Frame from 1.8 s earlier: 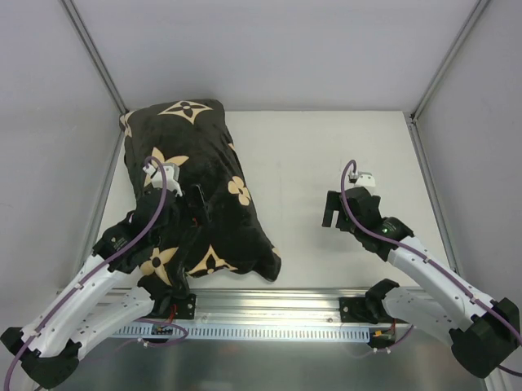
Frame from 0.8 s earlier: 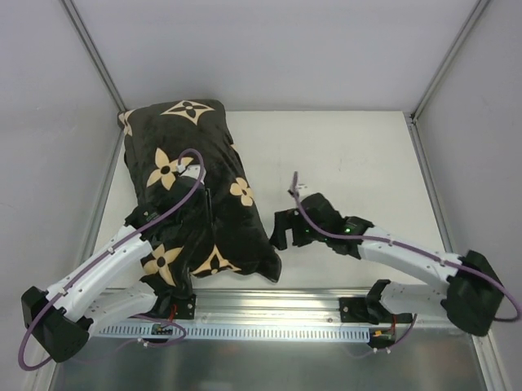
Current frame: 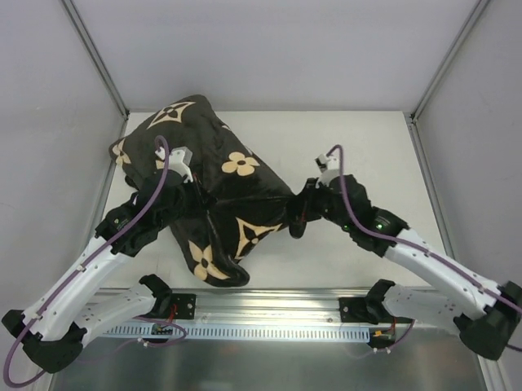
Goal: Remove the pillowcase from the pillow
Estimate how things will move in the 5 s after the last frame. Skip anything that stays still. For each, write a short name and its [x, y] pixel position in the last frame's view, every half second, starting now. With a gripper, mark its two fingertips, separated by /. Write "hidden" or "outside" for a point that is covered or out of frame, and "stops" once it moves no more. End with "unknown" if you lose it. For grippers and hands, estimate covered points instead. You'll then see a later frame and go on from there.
black flower-patterned pillowcase: [204, 189] [241, 191] [279, 198] [286, 198] [292, 197] [296, 197] [277, 193] [249, 208] [241, 212] [248, 203] [249, 199]
robot's left gripper: [212, 198]/[212, 198] [255, 175]/[255, 175] [228, 171]/[255, 171] [199, 187]/[223, 176] [223, 205]/[243, 192] [246, 193]/[246, 193] [223, 166]/[223, 166] [194, 170]/[194, 170] [186, 161]/[186, 161] [201, 151]/[225, 140] [156, 169]/[181, 153]
robot's right gripper: [288, 203]/[288, 203] [335, 198]/[335, 198] [375, 202]/[382, 203] [339, 211]/[370, 211] [322, 250]/[352, 244] [308, 262]/[334, 256] [341, 227]/[341, 227] [346, 212]/[346, 212] [353, 184]/[353, 184] [345, 171]/[352, 171] [340, 171]/[373, 173]

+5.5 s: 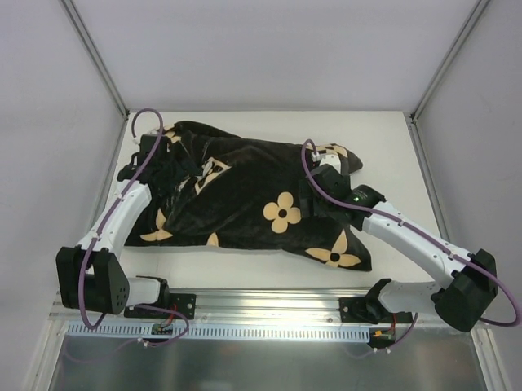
black flower-patterned pillowcase: [249, 195] [280, 197] [295, 200] [295, 200] [295, 199] [300, 200] [308, 202] stops
robot's left gripper: [178, 186]/[200, 172] [225, 185]/[249, 180] [216, 199]/[238, 197] [228, 202]/[229, 201] [221, 205]/[221, 205] [203, 201]/[203, 201] [202, 210]/[204, 209] [211, 212]/[240, 212] [212, 213]/[221, 211] [195, 218]/[218, 211] [213, 213]/[243, 211]
robot's right gripper: [305, 207]/[333, 203] [361, 204]/[361, 204] [333, 194]/[360, 198] [259, 197]/[286, 191] [252, 191]/[253, 191] [297, 204]/[297, 204] [311, 219]/[311, 219] [309, 218]/[309, 218] stops

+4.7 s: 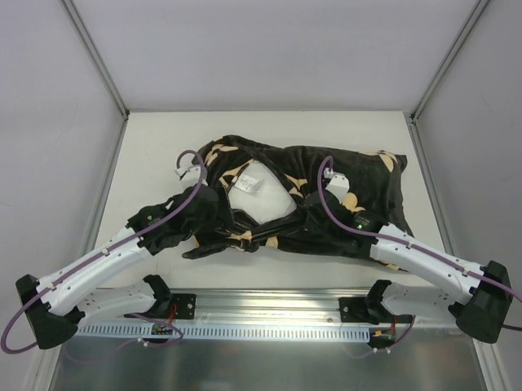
black flower-patterned pillowcase: [308, 203] [308, 203] [307, 203] [304, 204] [303, 206] [303, 206] [303, 206] [304, 205] [304, 206] [310, 203] [320, 201]
white pillow: [302, 200] [302, 200] [300, 200] [299, 201] [299, 202] [299, 202] [299, 202] [300, 201] [300, 202] [305, 200] [314, 197]
robot's left gripper: [206, 218]/[232, 214] [208, 209]/[236, 203] [206, 214]/[211, 212] [213, 220]/[213, 220] [213, 220]/[213, 220] [213, 220]/[213, 220] [212, 220]/[212, 220] [215, 219]/[215, 219] [215, 222]/[215, 222] [221, 216]/[221, 216] [228, 211]/[228, 211]
robot's right gripper: [307, 217]/[307, 217] [306, 218]/[306, 218] [304, 218]/[304, 218] [271, 207]/[298, 203] [222, 226]/[248, 212] [224, 221]/[251, 209] [226, 218]/[254, 211] [235, 209]/[264, 210] [233, 215]/[258, 213] [258, 204]/[258, 204] [274, 199]/[275, 199]

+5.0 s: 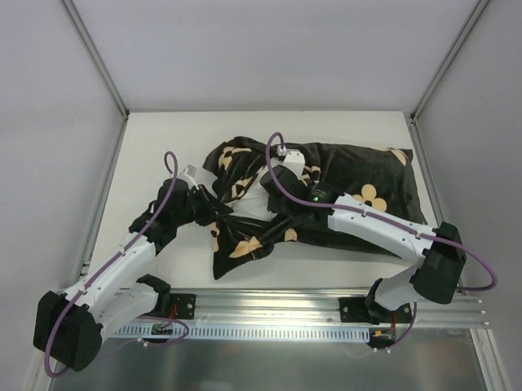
black flower-patterned pillowcase: [320, 201] [328, 199] [333, 204] [333, 207] [333, 207] [333, 207] [333, 203] [333, 194] [333, 195] [335, 196] [338, 198]
white pillow: [314, 197] [321, 193] [326, 199] [326, 203] [326, 203] [326, 203] [325, 198] [325, 189] [325, 191] [330, 192] [341, 194]
robot's left gripper: [229, 210]/[229, 210] [218, 215]/[218, 215] [227, 225]/[227, 225] [223, 231]/[223, 231] [222, 231]/[222, 231] [222, 232]/[222, 232] [229, 220]/[229, 220] [232, 222]/[240, 218] [232, 233]/[246, 229] [244, 226]/[244, 226] [241, 222]/[253, 218]
robot's right gripper: [274, 198]/[274, 198] [297, 183]/[298, 183] [296, 195]/[301, 196] [254, 195]/[284, 186] [241, 227]/[266, 211] [256, 220]/[256, 220] [262, 185]/[263, 185] [255, 180]/[256, 180] [254, 169]/[255, 169] [266, 177]/[267, 177] [283, 183]/[284, 183]

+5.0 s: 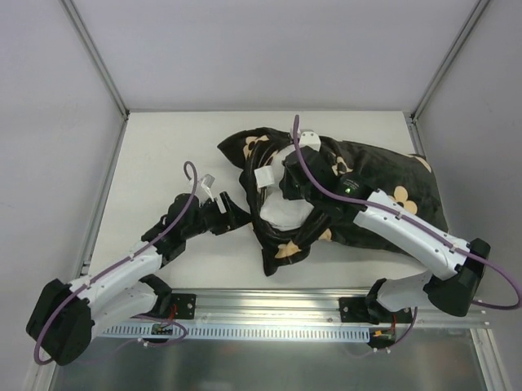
black flower-patterned pillowcase: [338, 198] [338, 198] [339, 198] [345, 195] [359, 220] [359, 220] [359, 220] [363, 218] [368, 214] [375, 214] [346, 210]
white pillow: [341, 194] [339, 194] [340, 194] [349, 195] [359, 218] [359, 218] [359, 218] [359, 216] [359, 210] [357, 209] [321, 201]
robot's left gripper: [241, 222]/[253, 217] [261, 230]/[272, 230] [266, 228]/[266, 228] [274, 226]/[274, 226] [232, 206]/[248, 202] [251, 198]/[272, 198] [266, 201]/[278, 202] [260, 196]/[260, 196] [256, 197]/[256, 197] [215, 175]/[236, 165] [223, 199]/[241, 193]
robot's right gripper: [283, 183]/[284, 183] [278, 183]/[278, 183] [279, 182]/[279, 182] [299, 188]/[300, 187] [298, 225]/[299, 225] [295, 227]/[296, 227] [293, 228]/[293, 228] [308, 222]/[309, 222] [348, 217]/[348, 217] [323, 211]/[324, 210] [253, 194]/[254, 194]

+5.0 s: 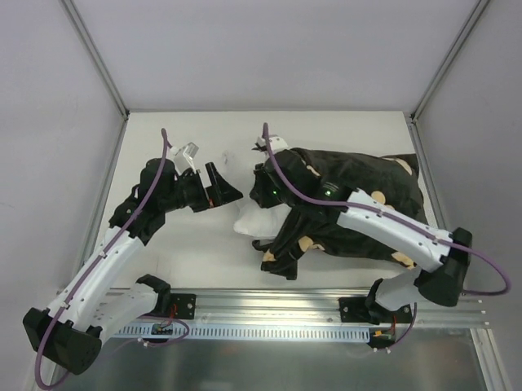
black flower-patterned pillowcase: [343, 209] [335, 211] [334, 211] [338, 214] [342, 217] [344, 222] [342, 224] [341, 225] [339, 226] [340, 227] [327, 222]
white pillow: [318, 200] [308, 200] [308, 201] [299, 199] [290, 196] [287, 204] [285, 209] [284, 209] [283, 213] [283, 216] [267, 196]
robot's left gripper: [223, 199]/[241, 193] [225, 211]/[243, 207] [235, 214]/[235, 214] [232, 214]/[232, 214] [211, 202]/[211, 202] [195, 208]/[202, 201] [185, 182]/[204, 173] [224, 175]/[228, 174] [222, 183]/[222, 183] [220, 190]/[220, 190] [206, 184]/[206, 184]
robot's right gripper: [253, 194]/[253, 194] [232, 188]/[233, 188] [228, 178]/[251, 175] [277, 197]/[293, 195] [339, 194]/[339, 194] [337, 209]/[338, 209] [313, 224]/[314, 224] [299, 211]/[328, 202] [262, 168]/[290, 158] [281, 170]/[285, 170] [332, 165]/[332, 165]

